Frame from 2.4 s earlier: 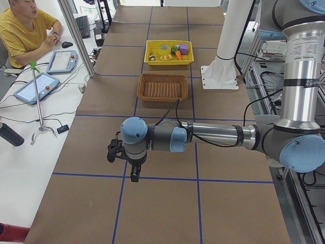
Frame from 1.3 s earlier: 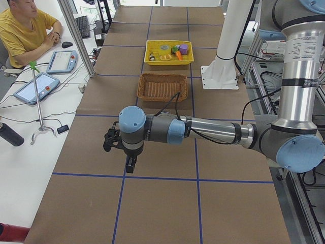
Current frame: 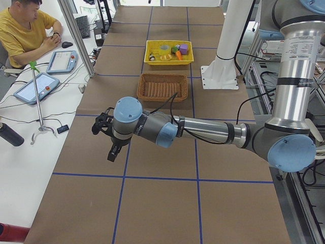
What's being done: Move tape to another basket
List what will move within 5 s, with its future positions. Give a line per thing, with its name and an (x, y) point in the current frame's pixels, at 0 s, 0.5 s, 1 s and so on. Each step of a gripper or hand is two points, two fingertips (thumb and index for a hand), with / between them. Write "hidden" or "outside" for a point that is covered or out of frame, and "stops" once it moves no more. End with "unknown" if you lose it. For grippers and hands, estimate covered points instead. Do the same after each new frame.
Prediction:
yellow tape roll: (165, 50) (165, 50) (165, 50) (165, 50) (165, 50) (165, 50) (159, 44) (151, 35) (146, 32) (142, 33) hidden
hand on the right: (53, 36)/(56, 43) (52, 36)/(56, 42) (52, 36)/(55, 41) (52, 36)/(56, 41) (52, 36)/(56, 41) (52, 36)/(56, 42) (51, 37)/(55, 42) (50, 38)/(53, 43) (49, 38)/(52, 43) (49, 38)/(52, 43) (51, 40)/(50, 45)
robot's left gripper: (113, 158)/(122, 141) (112, 146)/(123, 130) (113, 141)/(124, 127) (113, 140)/(125, 126) (113, 139)/(125, 125) (113, 140)/(125, 126) (113, 139)/(125, 125) (108, 122)/(120, 109) (118, 90)/(127, 77) (133, 64)/(141, 52) (140, 55)/(147, 43)
robot's right gripper: (148, 4)/(145, 0) (146, 17)/(143, 14) (150, 35)/(146, 31) (159, 45)/(154, 42) (162, 49)/(158, 45) (163, 50)/(160, 48) (156, 43)/(155, 42) (146, 30)/(145, 29) (140, 29)/(140, 28) (141, 37)/(141, 36) (145, 45)/(144, 45)

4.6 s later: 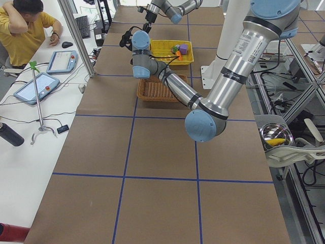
hand on the left: outside outside (17, 11)/(15, 8) (16, 11)/(14, 7) (18, 11)/(17, 8) (26, 13)/(27, 11) (33, 15)/(37, 14) (33, 21)/(34, 20) (30, 27)/(28, 28) (29, 32)/(24, 33) (29, 30)/(25, 32)
robot's left gripper: (136, 61)/(143, 48) (141, 55)/(148, 42) (143, 55)/(149, 42) (146, 55)/(152, 43) (147, 52)/(150, 45) (147, 56)/(149, 48) (150, 63)/(150, 55) (156, 73)/(156, 66) (160, 80)/(160, 73) (161, 84)/(162, 77) (161, 85)/(163, 77)
robot's right gripper: (142, 40)/(142, 40) (146, 47)/(145, 47) (149, 49)/(148, 49) (149, 48)/(149, 48) (152, 46)/(149, 46) (145, 38)/(143, 36) (138, 24)/(137, 19) (142, 9)/(140, 3) (149, 2)/outside (151, 1)/outside (152, 1)/outside

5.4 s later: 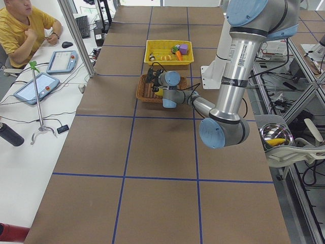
hand on the left: (29, 29)/(26, 32) (32, 29)/(29, 31) (31, 28)/(28, 31) (29, 28)/(26, 31) (29, 27)/(26, 30) (29, 27)/(26, 30) (29, 26)/(26, 28) (29, 24)/(25, 26) (29, 23)/(25, 25) (41, 29)/(41, 33) (53, 36)/(57, 40)
hand on the right: (46, 38)/(48, 42) (46, 38)/(48, 42) (46, 38)/(48, 42) (46, 38)/(48, 42) (46, 38)/(48, 42) (46, 38)/(48, 42) (46, 38)/(48, 42) (46, 38)/(48, 42) (47, 38)/(49, 42) (49, 38)/(53, 43) (52, 37)/(57, 43)
robot's left gripper: (153, 87)/(156, 75) (138, 89)/(142, 77) (114, 105)/(122, 92) (102, 137)/(113, 124) (115, 166)/(124, 149) (127, 177)/(133, 158) (130, 178)/(135, 159) (132, 181)/(137, 162) (132, 181)/(137, 162) (132, 181)/(137, 162) (134, 183)/(139, 164)
robot's right gripper: (152, 1)/outside (152, 2)/outside (154, 2)/outside (155, 2)/outside (155, 2)/outside (155, 2)/outside (155, 2)/outside (155, 3)/outside (156, 3)/outside stops

